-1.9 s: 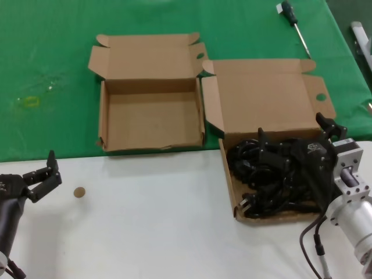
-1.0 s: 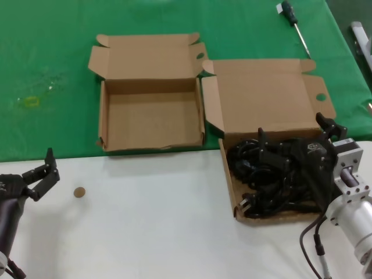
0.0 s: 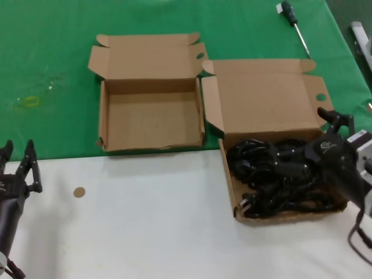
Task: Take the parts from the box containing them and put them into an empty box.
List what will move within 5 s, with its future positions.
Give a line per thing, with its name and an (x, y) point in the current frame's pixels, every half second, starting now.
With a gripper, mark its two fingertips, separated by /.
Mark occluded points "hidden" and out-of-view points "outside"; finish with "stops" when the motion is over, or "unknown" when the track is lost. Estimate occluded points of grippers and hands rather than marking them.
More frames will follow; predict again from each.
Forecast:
black bundled power cord: (284, 185) (284, 185) (284, 185) (284, 185) (284, 185) (284, 185) (283, 184) (281, 181) (274, 161) (234, 124) (188, 107)
robot's left gripper: (11, 146)/(33, 145) (18, 145)/(26, 144) stops
robot's right gripper: (271, 144)/(320, 112) (284, 160)/(310, 103) (306, 175)/(301, 111) (310, 187)/(288, 130) (298, 195)/(275, 143) (293, 197)/(275, 155) (286, 188)/(276, 167) (285, 182)/(280, 173) (287, 162)/(283, 153) (248, 119)/(246, 109) (187, 109)/(185, 99)

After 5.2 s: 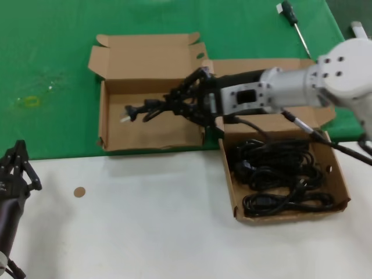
black bundled power cord: (167, 106) (151, 106) (151, 112) (152, 116) (153, 116) stops
robot's left gripper: (20, 144)/(25, 144) (20, 144)/(25, 144) (20, 144)/(25, 144) (20, 144)/(25, 144) (20, 144)/(25, 144) (20, 144)/(25, 144) (19, 144)/(25, 144) (14, 145)/(30, 144) (0, 149)/(42, 146) outside/(49, 149) outside/(53, 151)
robot's right gripper: (171, 107)/(169, 98) (152, 108)/(150, 99) (149, 112)/(147, 103) (151, 118)/(149, 107) (156, 120)/(151, 95) (168, 122)/(161, 80) (173, 127)/(165, 72) (168, 128)/(174, 71) (173, 127)/(197, 74) (192, 125)/(231, 82) (223, 126)/(272, 97)

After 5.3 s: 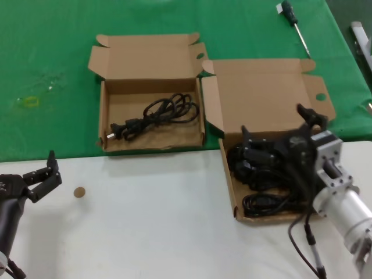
robot's right gripper: (246, 129)/(299, 109) (261, 132)/(316, 117) stops

